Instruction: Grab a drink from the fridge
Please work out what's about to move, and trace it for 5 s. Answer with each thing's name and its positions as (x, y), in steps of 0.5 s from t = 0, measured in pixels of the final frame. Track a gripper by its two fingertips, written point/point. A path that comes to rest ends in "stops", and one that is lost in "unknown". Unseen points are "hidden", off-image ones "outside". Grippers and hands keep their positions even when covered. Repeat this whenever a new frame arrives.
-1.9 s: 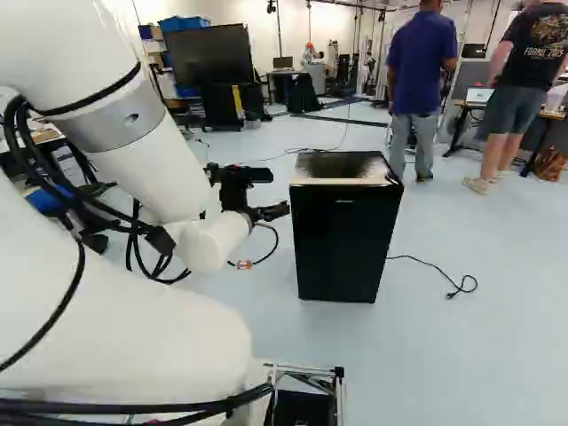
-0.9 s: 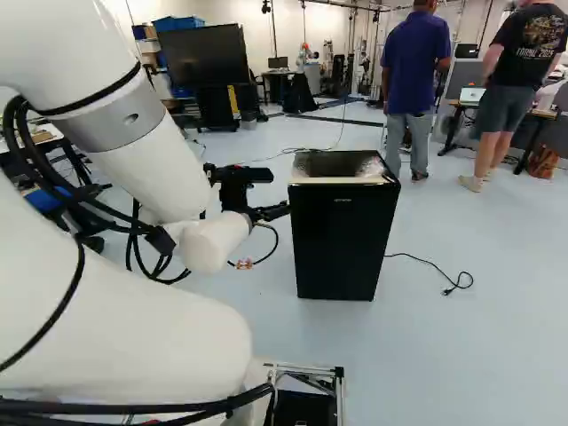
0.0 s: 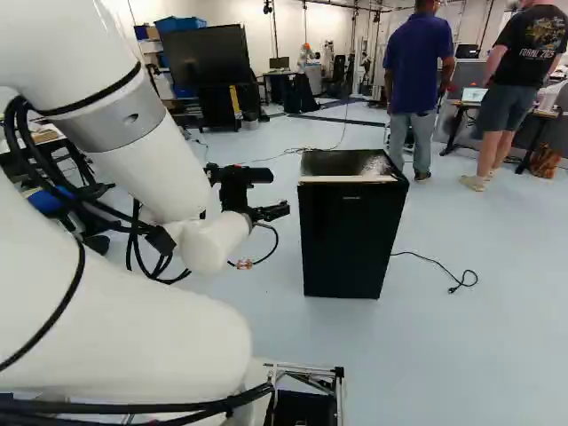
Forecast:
black mini fridge door: (349, 239) (356, 238) (364, 238) stops
robot's right gripper: (245, 201)/(285, 202) (245, 201)/(285, 202) (245, 201)/(285, 202) (245, 201)/(285, 202) (247, 198)/(286, 199) (248, 194)/(285, 197) (249, 196)/(286, 201) (253, 196)/(288, 203) (260, 196)/(294, 203) (271, 199)/(302, 208) (281, 200)/(309, 211)

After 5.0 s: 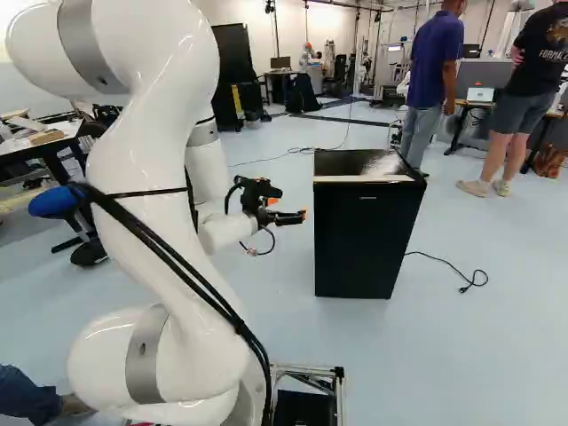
robot's right gripper: (281, 200)/(309, 211) (288, 195)/(314, 207) (292, 191)/(317, 204) (299, 189)/(323, 203) (304, 187)/(328, 201) (309, 187)/(333, 201) (313, 187)/(336, 202) (316, 187)/(339, 202) (318, 190)/(342, 206) (315, 197)/(340, 213) (304, 201)/(331, 216)

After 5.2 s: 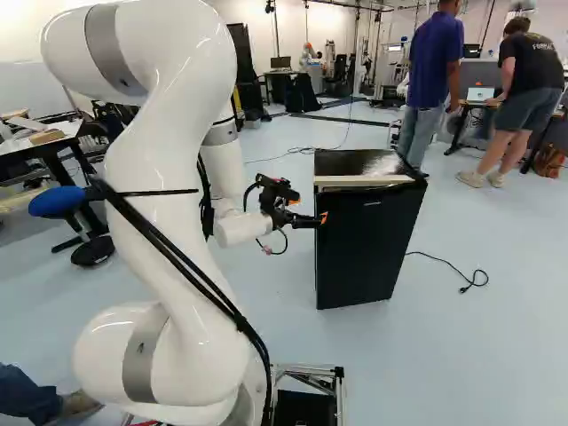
black mini fridge door: (366, 244) (366, 244) (365, 244) (365, 243) (365, 243) (366, 244) (369, 249) (374, 255) (383, 262) (394, 268) (401, 271)
robot's right gripper: (303, 200)/(329, 215) (303, 197)/(329, 212) (306, 193)/(331, 208) (310, 190)/(334, 205) (317, 189)/(341, 205) (327, 190)/(350, 207) (338, 198)/(361, 218) (352, 213)/(374, 239) (368, 231)/(386, 264) (386, 254)/(398, 297) (399, 264)/(408, 312)

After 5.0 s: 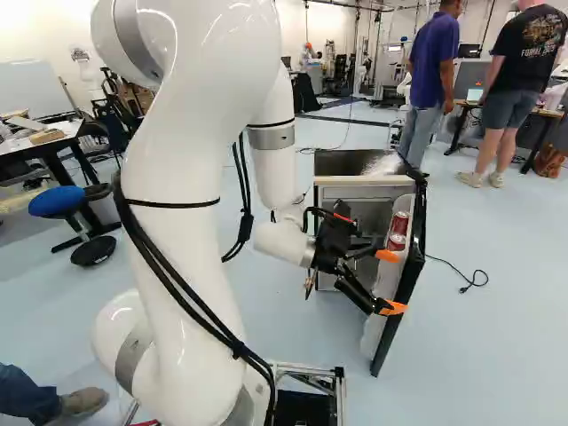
black mini fridge door: (401, 271) (405, 272) (408, 272) (416, 274) (424, 275) (428, 275) (436, 276) stops
robot's right gripper: (399, 264)/(408, 312) (399, 262)/(407, 309) (416, 262)/(422, 309) (443, 268)/(445, 318) (461, 273)/(460, 325) (469, 272)/(467, 324) (492, 273)/(487, 325) (486, 278)/(483, 331) (458, 260)/(473, 311) (422, 242)/(450, 284) (388, 228)/(421, 260)

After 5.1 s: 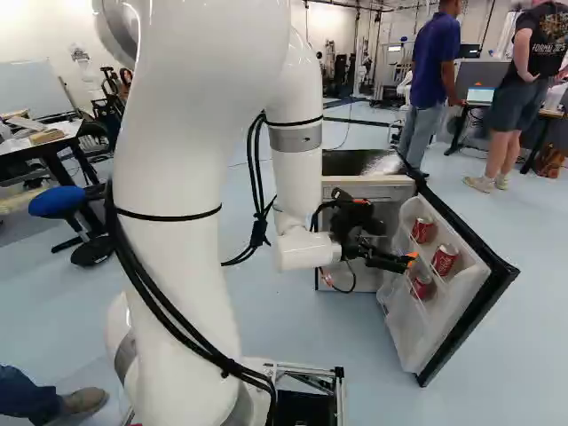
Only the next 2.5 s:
robot's right gripper: (383, 226)/(417, 255) (360, 223)/(395, 244) (338, 224)/(373, 238) (330, 228)/(364, 241) (330, 235)/(363, 248) (332, 235)/(365, 248)

